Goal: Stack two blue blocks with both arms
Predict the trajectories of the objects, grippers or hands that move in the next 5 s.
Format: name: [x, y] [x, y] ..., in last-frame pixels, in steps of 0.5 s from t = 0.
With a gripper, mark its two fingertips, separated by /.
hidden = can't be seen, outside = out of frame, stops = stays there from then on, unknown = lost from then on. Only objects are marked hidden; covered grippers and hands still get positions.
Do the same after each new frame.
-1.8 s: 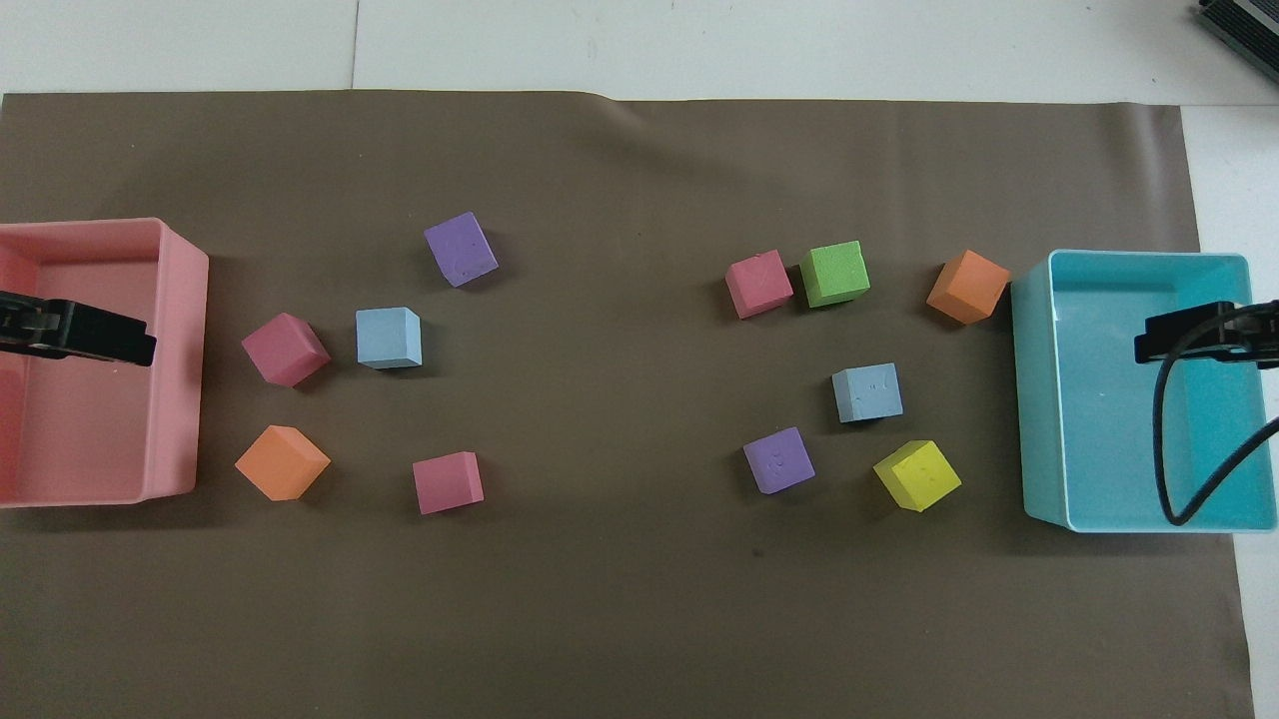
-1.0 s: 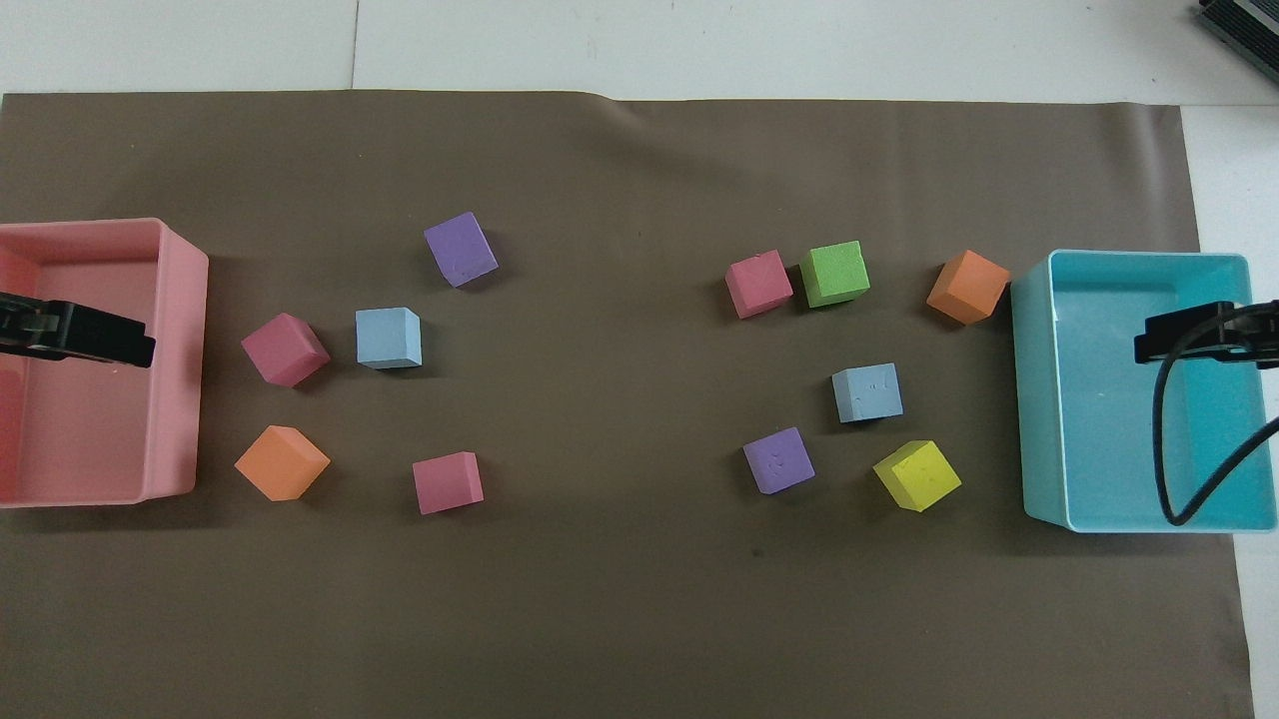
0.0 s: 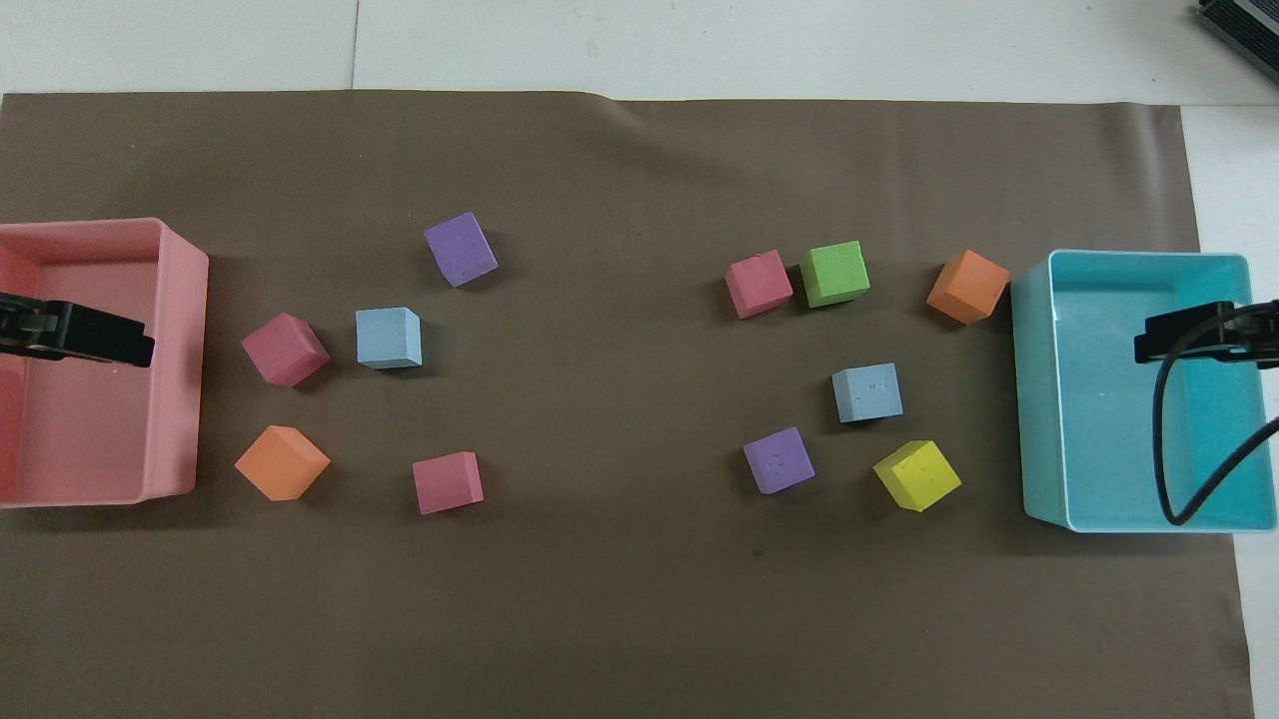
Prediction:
robot's right gripper: [1260, 354]/[1146, 349] [1260, 354]/[1146, 349] [1260, 354]/[1146, 349] [1264, 355]/[1150, 350] [1248, 359]/[1138, 351] [1260, 361]/[1150, 351] [1247, 374]/[1139, 365] [1131, 344]/[1036, 341] [968, 342]/[887, 341] [937, 367]/[862, 371] [909, 373]/[840, 377]

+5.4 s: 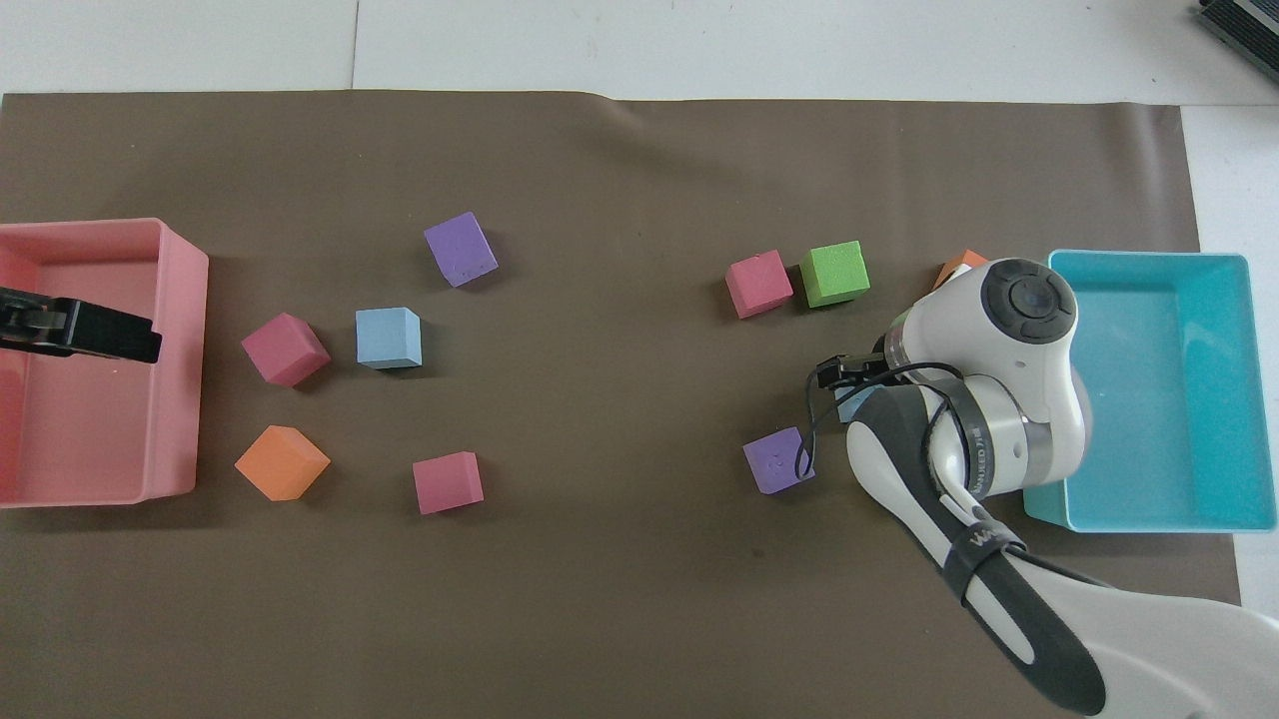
light blue block: [867, 393] [867, 393] [861, 385] [840, 355] [825, 336] hidden hidden hidden hidden hidden [605, 372]
robot's right gripper: [903, 378]/[835, 385] [891, 389]/[841, 393] [878, 385]/[837, 387] [896, 357]/[852, 360] [834, 337]/[788, 335] [737, 337]/[693, 331] [670, 362]/[628, 357] [651, 371]/[610, 368] [628, 376]/[587, 375] [627, 376]/[587, 375] [655, 360]/[584, 357]

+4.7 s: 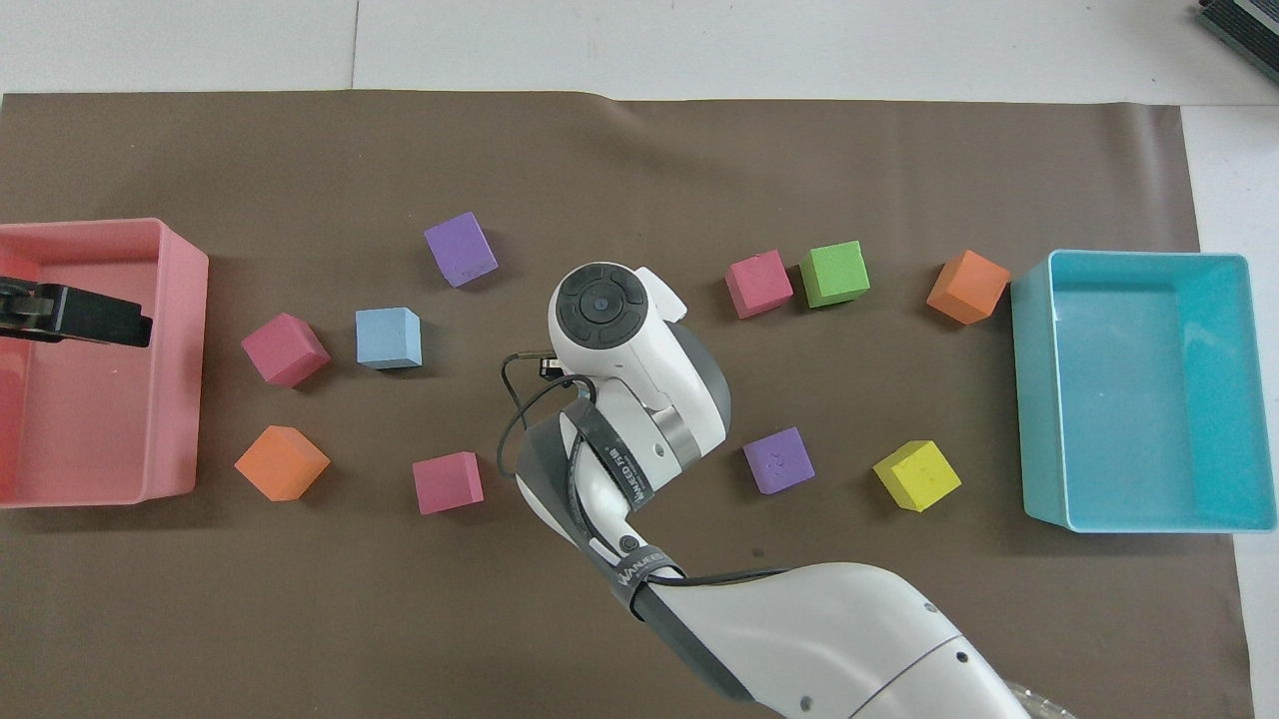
light blue block: [390, 337] [390, 337] [390, 337] [390, 337] [390, 337] [390, 337] [390, 337] [390, 337] [394, 337] [394, 336] [383, 295]
robot's left gripper: [143, 329]/[22, 317] [148, 327]/[28, 315] [226, 293]/[118, 284] [309, 289]/[217, 287] [395, 298]/[318, 301] [402, 305]/[329, 308] [412, 321]/[342, 324] [424, 336]/[357, 338] [414, 334]/[370, 336] [399, 314]/[356, 315] [407, 297]/[359, 296]
robot's right gripper: [633, 375]/[585, 375] [664, 353]/[590, 350] [680, 358]/[601, 352] [698, 331]/[633, 323] [695, 340]/[676, 334] [686, 355]/[685, 355] [683, 365]/[683, 365] [677, 374]/[677, 374] [671, 381]/[671, 380] stops

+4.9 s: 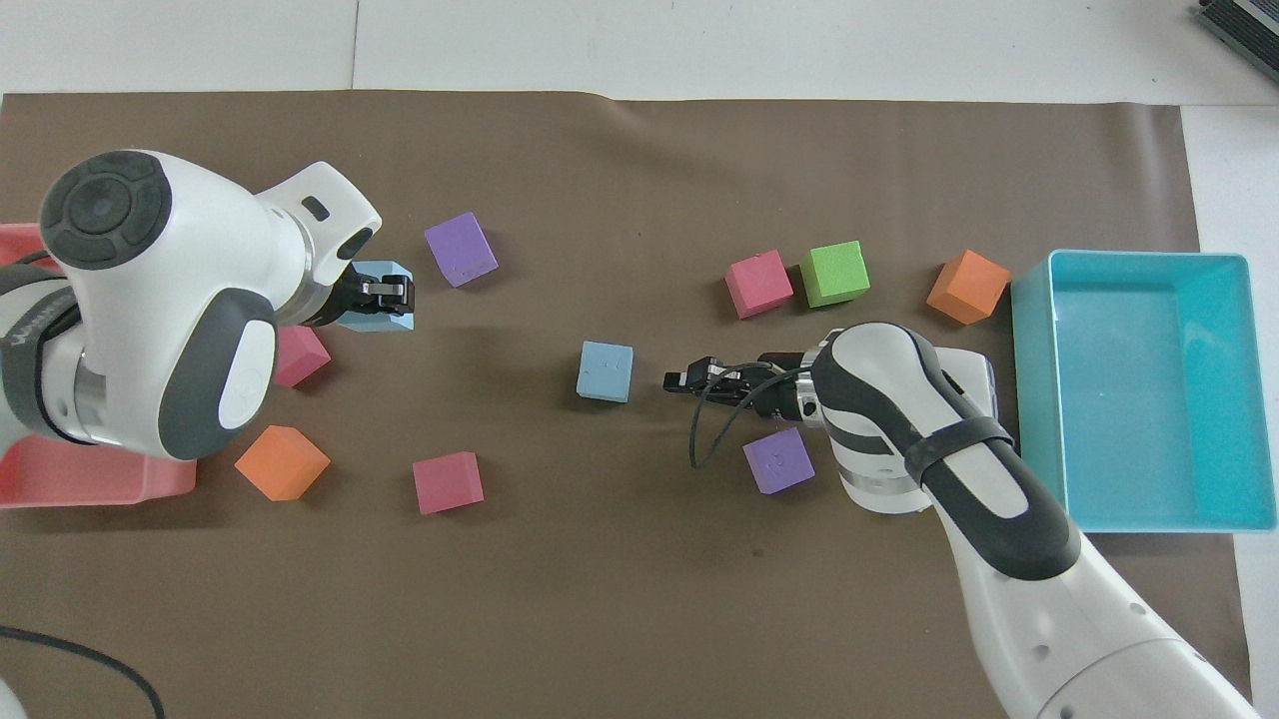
light blue block: [376, 296] [416, 295] [533, 330] [595, 358] hidden hidden hidden hidden hidden hidden hidden
robot's left gripper: [396, 300]/[349, 300] [487, 312]/[439, 306] [587, 349]/[541, 342] [602, 349]/[556, 342] [623, 374]/[579, 364] [622, 376]/[579, 367] [622, 376]/[579, 367] [622, 377]/[579, 367] [622, 376]/[579, 367] [622, 376]/[579, 367] [632, 376]/[569, 365]

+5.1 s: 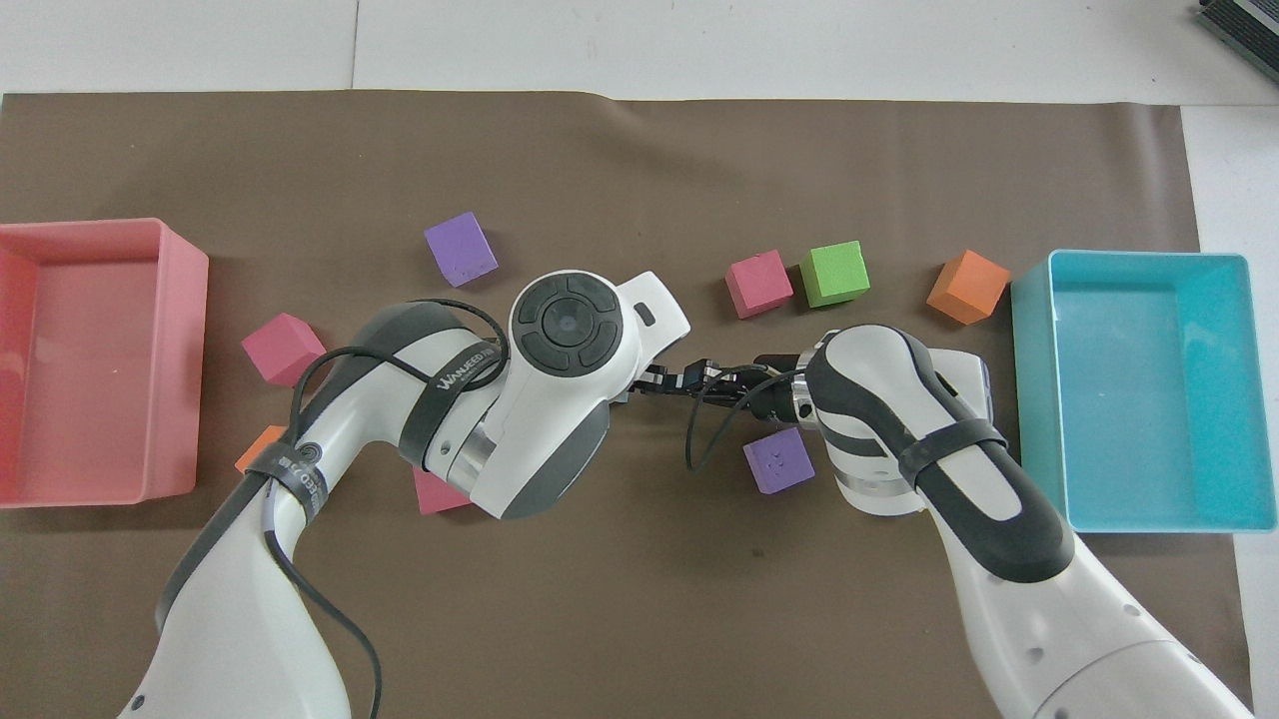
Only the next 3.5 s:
robot's left gripper: [634, 375]/[569, 363] [638, 371]/[563, 357] [575, 355]/[489, 339] [421, 385]/[329, 365] [243, 327]/[133, 313] [121, 326]/outside [128, 338]/outside [129, 342]/[0, 336]
robot's right gripper: [666, 384]/[666, 384] [666, 383]/[665, 383] [684, 370]/[683, 370] [767, 352]/[739, 345] [903, 346]/[834, 338] [1029, 333]/[943, 332] [1212, 347]/[1112, 333] outside/[1260, 343]

